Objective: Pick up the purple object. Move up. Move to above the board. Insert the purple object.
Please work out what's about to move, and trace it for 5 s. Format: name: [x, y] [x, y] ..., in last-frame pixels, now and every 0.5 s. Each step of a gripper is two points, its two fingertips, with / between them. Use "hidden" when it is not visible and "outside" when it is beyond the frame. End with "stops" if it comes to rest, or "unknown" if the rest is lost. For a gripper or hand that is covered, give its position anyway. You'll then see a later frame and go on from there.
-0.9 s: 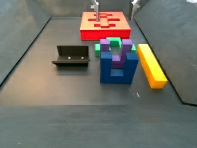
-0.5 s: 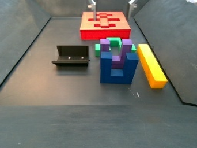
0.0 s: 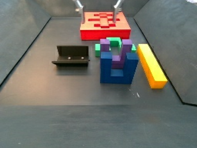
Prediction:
purple U-shaped block: [116, 54] [116, 54] [116, 54] [116, 54] [116, 54] [116, 54] [115, 54] [115, 54] [115, 54] [115, 50] [115, 44]
gripper: [84, 21]/[112, 21] [78, 29]/[105, 29] [84, 37]/[110, 37] [88, 39]/[114, 40] [89, 45]/[114, 45] [90, 48]/[114, 48] [90, 48]/[114, 49] [97, 49]/[107, 49] [97, 49]/[108, 49] [97, 48]/[108, 48] [96, 47]/[107, 47]

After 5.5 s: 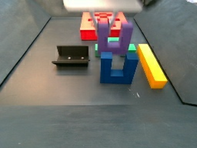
purple U-shaped block: [115, 38] [120, 0] hidden hidden hidden [106, 0] [105, 2] [104, 4] [102, 6] [102, 6] [103, 8]
gripper: [96, 28]/[108, 29] outside outside outside outside outside outside outside outside [91, 0]/[98, 0] [93, 2]/[99, 2]

